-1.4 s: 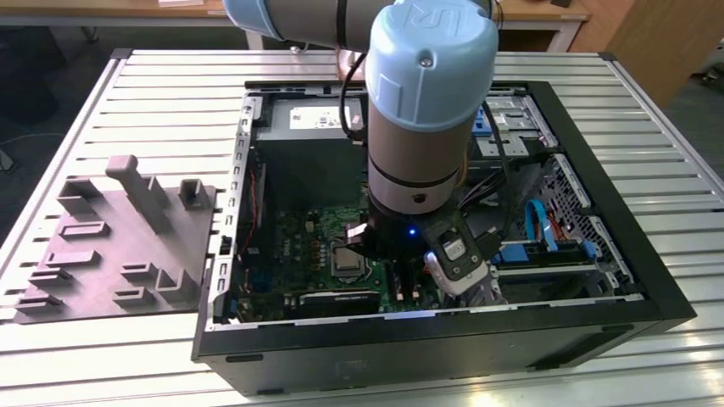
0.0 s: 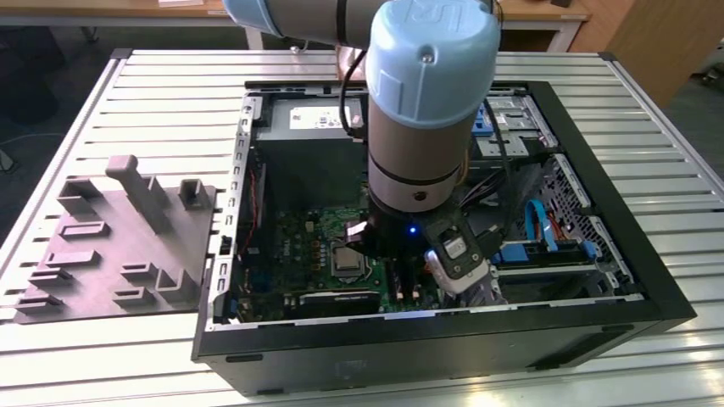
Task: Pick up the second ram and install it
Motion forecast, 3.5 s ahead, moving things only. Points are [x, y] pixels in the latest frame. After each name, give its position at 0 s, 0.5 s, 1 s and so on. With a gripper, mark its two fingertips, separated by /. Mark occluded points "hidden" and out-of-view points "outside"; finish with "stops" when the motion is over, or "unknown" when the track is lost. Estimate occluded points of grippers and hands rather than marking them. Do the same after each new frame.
gripper: [399, 268]/[399, 268] [401, 261]/[401, 261] [403, 256]/[402, 256] [402, 255]/[402, 255] [401, 246]/[401, 246] [399, 235]/[399, 235] [398, 227]/[397, 228] [398, 225]/[398, 225]

